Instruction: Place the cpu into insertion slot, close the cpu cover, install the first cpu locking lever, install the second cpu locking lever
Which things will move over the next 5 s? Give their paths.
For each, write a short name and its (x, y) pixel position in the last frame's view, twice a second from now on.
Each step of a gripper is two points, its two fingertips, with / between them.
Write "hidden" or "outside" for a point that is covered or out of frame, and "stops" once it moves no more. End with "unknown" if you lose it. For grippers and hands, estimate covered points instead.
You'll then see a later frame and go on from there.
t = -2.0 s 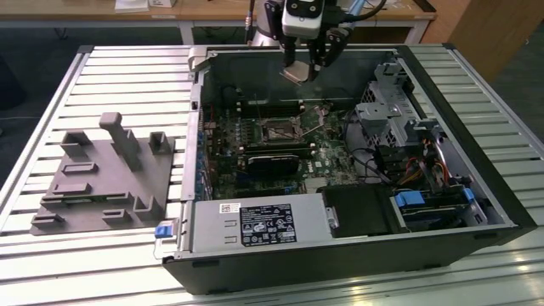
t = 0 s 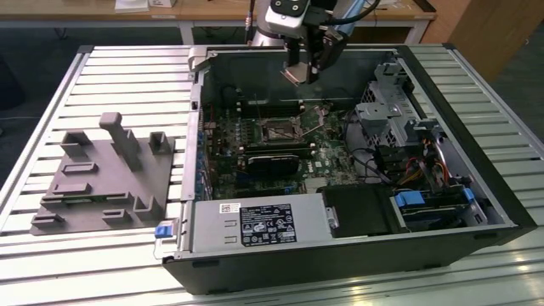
silver CPU chip: (298, 73) (298, 74) (298, 74) (298, 75) (298, 75) (298, 76) (297, 76) (296, 78) (295, 80) (295, 82) (294, 85)
gripper: (309, 89)/(293, 75) (309, 89)/(294, 75) (309, 90)/(295, 75) (308, 91)/(296, 75) (308, 92)/(297, 76) (307, 93)/(297, 77) (304, 93)/(295, 77) (303, 95)/(296, 79) (302, 97)/(296, 81) stops

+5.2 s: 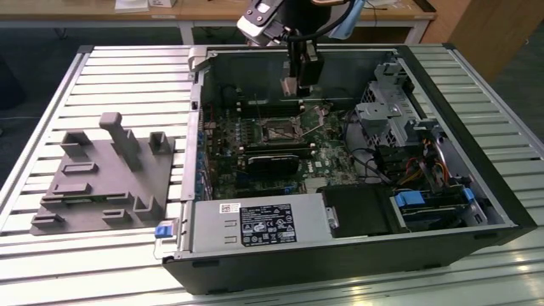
silver CPU chip: (294, 86) (294, 88) (293, 90) (293, 91) (293, 92) (292, 94) (291, 96) (291, 98) stops
gripper: (301, 103)/(295, 86) (300, 105)/(295, 88) (300, 106)/(294, 89) (300, 107)/(294, 90) (299, 108)/(294, 92) (298, 110)/(294, 93) (297, 112)/(293, 95) (297, 114)/(292, 98) stops

